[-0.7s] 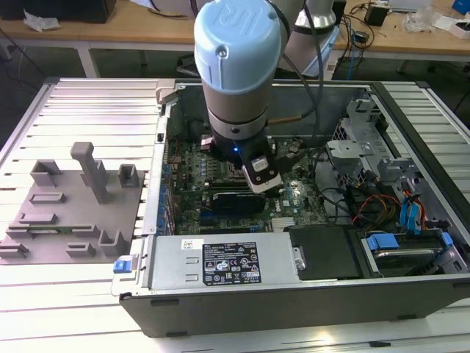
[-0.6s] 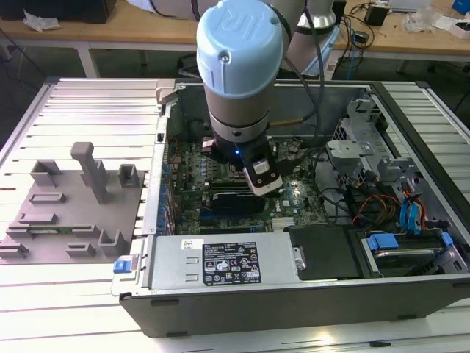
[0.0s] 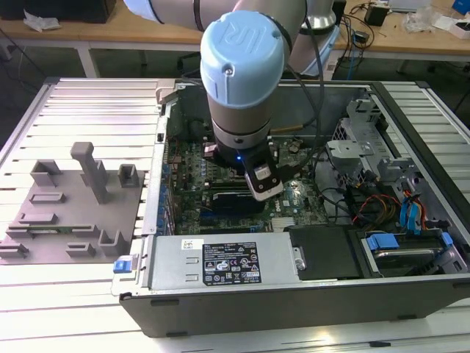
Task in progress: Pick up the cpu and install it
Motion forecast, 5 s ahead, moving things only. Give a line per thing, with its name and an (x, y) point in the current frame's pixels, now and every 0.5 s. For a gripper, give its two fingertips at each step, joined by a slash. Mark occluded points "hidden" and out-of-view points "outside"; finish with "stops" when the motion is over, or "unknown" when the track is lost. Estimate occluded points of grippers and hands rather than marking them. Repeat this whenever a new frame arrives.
gripper: (242, 172)/(242, 172) (238, 175)/(238, 175) (234, 177)/(234, 177) (233, 176)/(233, 176) (230, 178)/(230, 178) (229, 179)/(229, 179) (229, 174)/(229, 174) (230, 164)/(230, 164) (230, 157)/(230, 157) (231, 166)/(231, 166) (233, 162)/(233, 162)

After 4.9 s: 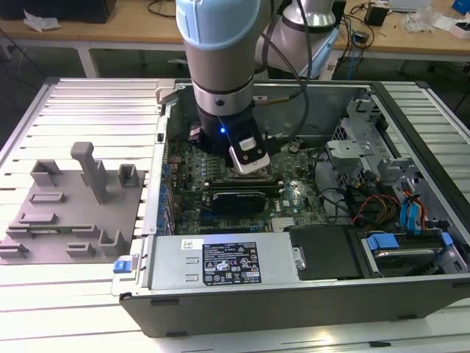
gripper: (232, 163)/(232, 163) (241, 163)/(241, 163) (246, 166)/(245, 166) (242, 168)/(241, 168) (243, 175)/(242, 175) (239, 177)/(239, 177) (235, 177)/(235, 177) (233, 177)/(232, 177) stops

